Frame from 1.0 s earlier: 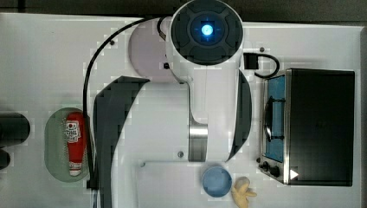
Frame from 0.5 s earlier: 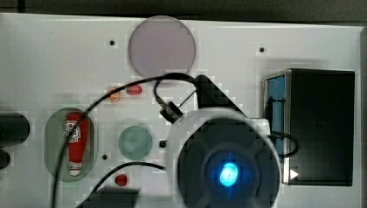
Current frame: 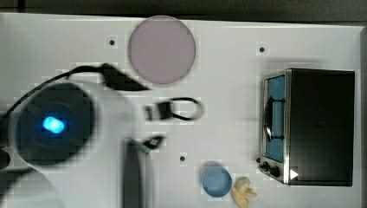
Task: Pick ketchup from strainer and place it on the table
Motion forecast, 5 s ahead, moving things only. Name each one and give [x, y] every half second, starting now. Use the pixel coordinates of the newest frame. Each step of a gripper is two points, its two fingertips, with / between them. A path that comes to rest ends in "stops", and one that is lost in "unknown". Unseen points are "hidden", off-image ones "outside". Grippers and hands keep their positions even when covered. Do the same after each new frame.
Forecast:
red ketchup bottle: hidden hidden [76, 143] [76, 143] [76, 143] [71, 143] [60, 144] [50, 145] hidden hidden hidden
gripper: [147, 133]/[113, 112] [86, 138]/[53, 130] [54, 140]/[21, 138] [72, 140]/[44, 139] [88, 145]/[63, 145] [83, 139]/[67, 139] [72, 143]/[55, 141] [55, 147]/[34, 144] [73, 131]/[51, 129] [143, 90]/[121, 87] [215, 95]/[195, 88]

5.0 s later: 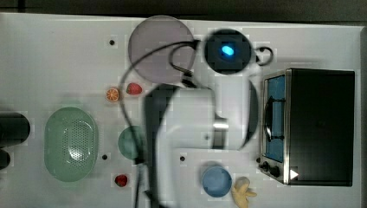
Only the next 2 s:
red ketchup bottle: hidden [204, 110] [193, 113] [188, 117] hidden
gripper: [219, 96]/[199, 89] [224, 113]/[207, 106] [202, 115]/[186, 110] [200, 126]/[180, 119] [210, 114]/[186, 106]

